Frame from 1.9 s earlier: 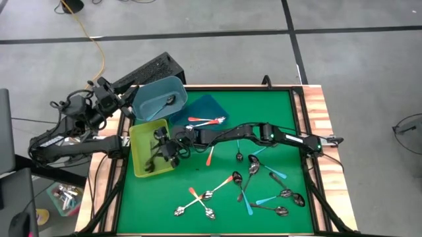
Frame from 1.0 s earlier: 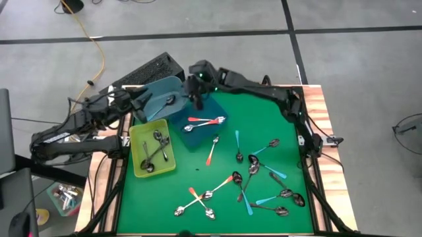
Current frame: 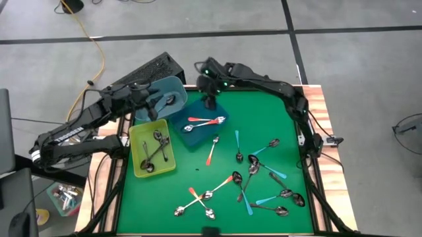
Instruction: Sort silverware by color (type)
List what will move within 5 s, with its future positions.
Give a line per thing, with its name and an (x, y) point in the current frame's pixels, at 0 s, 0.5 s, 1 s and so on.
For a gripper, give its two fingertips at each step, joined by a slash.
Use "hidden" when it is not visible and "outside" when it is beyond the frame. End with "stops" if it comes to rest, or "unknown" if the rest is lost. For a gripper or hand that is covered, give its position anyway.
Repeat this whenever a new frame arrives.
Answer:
blue-handled spoon: (243, 192) (243, 192) (243, 192) (243, 192) (243, 192) (246, 190) (248, 188) hidden hidden (177, 92) (166, 90)
blue-handled spoon: (274, 197) (274, 197) (274, 197) (274, 197) (274, 197) (275, 197) (275, 196) (276, 191) stops
black spoon: (270, 209) (270, 209) (270, 209) (270, 209) (270, 209) (270, 208) (270, 208) (273, 204) stops
robot's left gripper: (159, 90)/(163, 95) (163, 94)/(165, 99) (164, 103)/(166, 107) (164, 102)/(166, 106) (164, 102)/(166, 106) (164, 101)/(166, 106) (164, 101)/(166, 105) (164, 98)/(166, 102) (157, 91)/(160, 95) (147, 88)/(149, 93) (139, 86)/(142, 91)
robot's right gripper: (201, 102)/(202, 94) (230, 130)/(235, 122) (246, 145)/(252, 138) (244, 173)/(250, 166) (242, 190)/(249, 183) (240, 189)/(246, 183) (243, 185)/(245, 183) (241, 169)/(241, 169) (196, 113)/(196, 113) (164, 89)/(164, 89) (163, 83)/(163, 82)

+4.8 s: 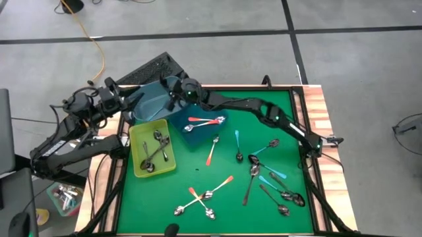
blue-handled spoon: (166, 90) (165, 91) (163, 91) (163, 95) (162, 98) (162, 102) (164, 105) stops
robot's left gripper: (141, 87)/(144, 92) (139, 85)/(142, 90) (139, 85)/(142, 90) (139, 85)/(142, 90) (139, 85)/(142, 90) (139, 85)/(142, 90) (139, 85)/(142, 90) (139, 85)/(142, 90) (136, 86)/(139, 91) (126, 91)/(129, 97) (128, 94)/(131, 99)
robot's right gripper: (163, 86)/(163, 86) (161, 84)/(161, 84) (159, 90)/(159, 89) (159, 95)/(160, 95) (161, 98)/(162, 97) (161, 99)/(162, 97) (158, 97)/(162, 91) (165, 102)/(169, 95) (181, 99)/(183, 90) (203, 101)/(204, 93) (212, 109)/(214, 102)

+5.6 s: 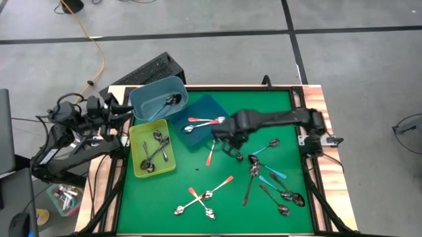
robot's right gripper: (238, 142)/(243, 135) (245, 154)/(251, 150) (237, 147)/(244, 144) (234, 144)/(240, 141) (233, 149)/(239, 145) (233, 145)/(239, 141) (249, 141)/(256, 139) (245, 145)/(252, 144) (244, 147)/(250, 146) (246, 147)/(247, 147) (243, 143)/(243, 143)

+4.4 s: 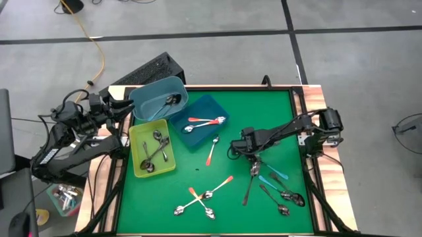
small blue-handled spoon: (243, 146) (243, 146) (243, 146) (243, 146) (243, 146) (243, 146) (241, 147) (237, 147) hidden (173, 100) (163, 88)
robot's right gripper: (246, 147)/(248, 147) (245, 145)/(245, 145) (239, 141)/(240, 141) (239, 151)/(246, 145) (241, 151)/(247, 146) (247, 149)/(248, 148) (245, 147)/(245, 147) (239, 145)/(239, 145) (203, 134)/(203, 134) (174, 101)/(174, 100) (164, 88)/(164, 88)

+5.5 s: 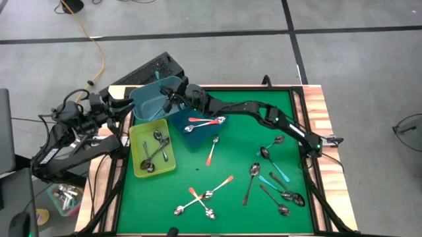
small blue-handled spoon: (162, 86) (164, 87) (165, 92) (167, 95) (167, 98) (167, 102) stops
robot's right gripper: (161, 86)/(161, 86) (163, 89)/(163, 89) (166, 93)/(166, 93) (168, 96)/(169, 95) (167, 96)/(169, 94) (172, 81)/(175, 76) (229, 109)/(233, 104) (223, 155)/(222, 148) (214, 183)/(212, 176) (218, 187)/(216, 181) (216, 193)/(213, 185)

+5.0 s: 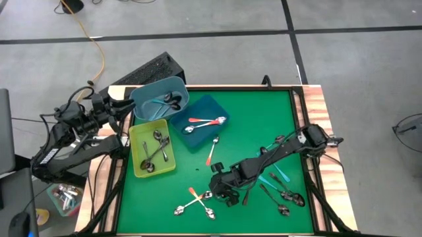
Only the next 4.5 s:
red-handled spoon: (217, 188) (217, 188) (216, 186) (216, 182) (215, 179) (214, 178) hidden hidden hidden (187, 122)
robot's right gripper: (216, 193)/(213, 185) (216, 192)/(212, 184) (217, 186)/(215, 181) (216, 183)/(216, 182) (212, 181)/(212, 181) (210, 177)/(210, 177) (211, 175)/(211, 175) (205, 166)/(205, 166) (199, 141)/(199, 141) (189, 121)/(189, 121)

